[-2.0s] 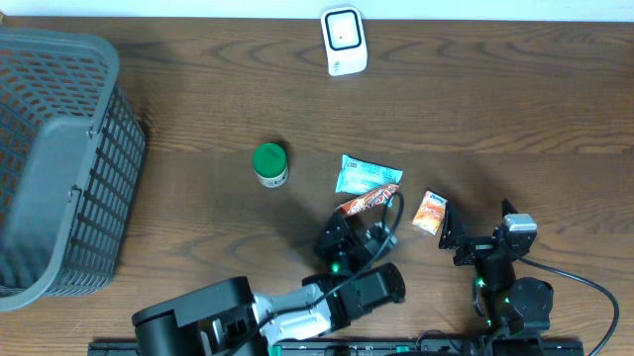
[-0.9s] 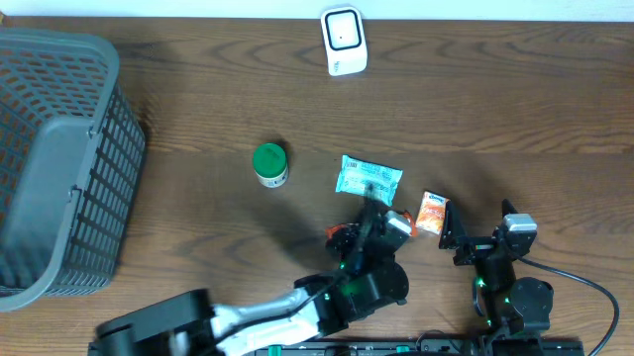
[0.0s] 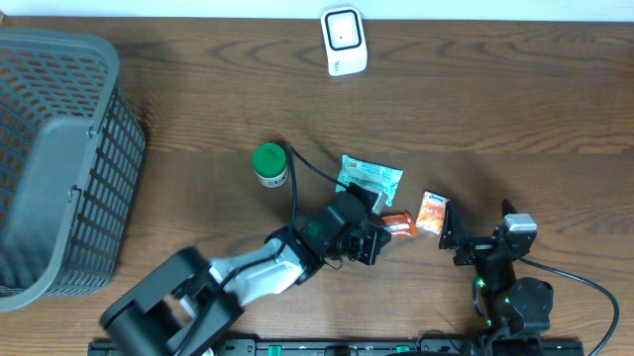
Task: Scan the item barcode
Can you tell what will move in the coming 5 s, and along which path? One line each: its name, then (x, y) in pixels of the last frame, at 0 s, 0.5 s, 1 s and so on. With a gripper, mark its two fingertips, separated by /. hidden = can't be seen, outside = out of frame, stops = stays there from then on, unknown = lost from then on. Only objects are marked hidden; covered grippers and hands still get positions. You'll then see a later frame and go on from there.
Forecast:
robot's left gripper: (391, 236)/(392, 237) (379, 232)/(380, 232) (377, 233)/(378, 233) (397, 211)/(398, 212) (298, 160)/(347, 182) (215, 157)/(271, 160) (204, 161)/(260, 161) (204, 166)/(260, 166) (204, 174)/(259, 174) (203, 176)/(259, 177) (203, 180)/(258, 180)
robot's right gripper: (451, 203)/(500, 201) (451, 203)/(500, 201) (451, 203)/(500, 201) (451, 203)/(500, 201) (451, 203)/(500, 201) (447, 196)/(495, 191) (381, 177)/(426, 171) (332, 196)/(368, 219) (336, 199)/(355, 224) (344, 206)/(361, 228) (346, 212)/(359, 229)

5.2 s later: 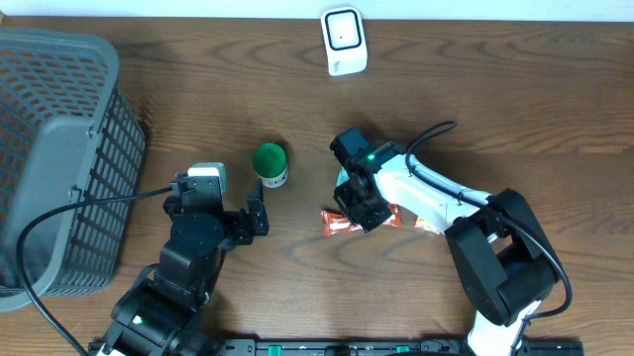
red snack bar: (362, 220) (348, 193) (337, 156) (307, 120) (287, 76) (305, 49) (315, 34) (319, 28) (325, 33) (335, 41) (340, 44)
robot's right gripper: (351, 220)/(352, 221) (334, 190)/(334, 190) (325, 154)/(325, 154) (290, 116)/(290, 116) (280, 81)/(280, 81) (309, 66)/(309, 66) (296, 25)/(296, 25) (313, 29)/(313, 29) (314, 39)/(314, 39) (331, 45)/(331, 45) (332, 51)/(332, 51)

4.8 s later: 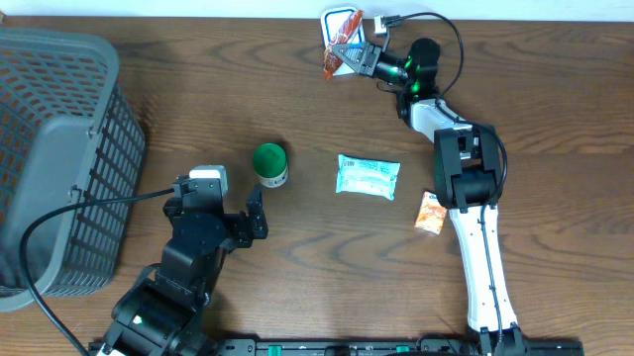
red snack bar: (342, 44) (338, 45) (335, 50) (363, 36) (374, 18) hidden hidden (601, 173) (624, 205) hidden (627, 204)
robot's right gripper: (335, 48)/(335, 48) (331, 51)/(331, 51) (331, 60)/(331, 60) (359, 40)/(359, 40) outside (394, 7)/(394, 7) (601, 122)/(601, 122) (632, 198)/(632, 198) (624, 181)/outside (488, 135)/(497, 142) (403, 194)/(403, 194)

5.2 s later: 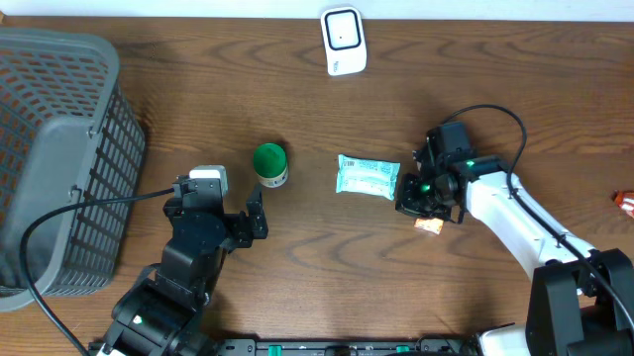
small orange tissue pack: (431, 213) (431, 213) hidden (447, 209) (447, 210) (447, 210) (447, 210) (446, 210) (447, 208) (438, 194) (433, 187)
robot's right gripper: (400, 207)/(400, 207) (414, 211)/(415, 212) (431, 222)/(431, 222) (424, 190)/(455, 198) (403, 196)/(447, 222) (425, 192)/(460, 228) (422, 204)/(456, 235) (428, 199)/(461, 229) (430, 201)/(458, 219) (414, 177)/(449, 185) (406, 173)/(451, 183)

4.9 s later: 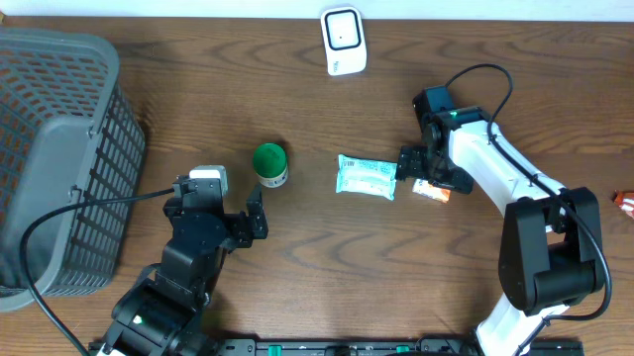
small orange tissue pack: (433, 187) (433, 187) (438, 189) (426, 199) (415, 206) (405, 200) (394, 195) (371, 164) (340, 115) (320, 114) hidden
robot's right gripper: (407, 176)/(452, 185) (413, 178)/(456, 190) (421, 180)/(457, 192) (418, 192)/(445, 201) (396, 203)/(421, 219) (384, 203)/(407, 223) (381, 194)/(403, 214) (350, 149)/(362, 162) (326, 96)/(337, 102) (310, 116)/(329, 116) (321, 86)/(344, 84)

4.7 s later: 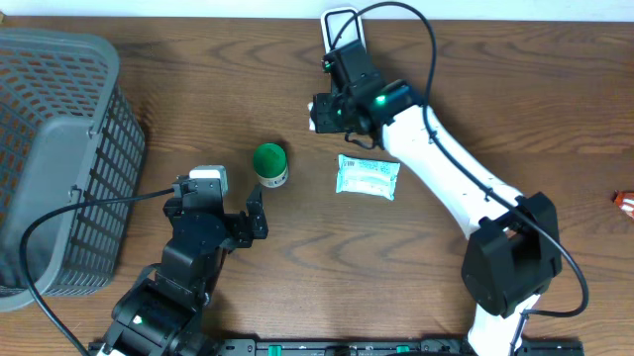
small orange tissue pack: (321, 117) hidden hidden hidden hidden hidden hidden hidden (498, 109) (541, 133) (552, 139)
robot's right gripper: (316, 112)/(336, 111) (319, 70)/(344, 68) (317, 28)/(342, 26) (325, 20)/(347, 19) (322, 31)/(343, 30) (342, 25)/(362, 25) (344, 27)/(365, 27) (357, 38)/(382, 35) (467, 97)/(494, 103) (595, 129)/(619, 151) (573, 132)/(602, 169)

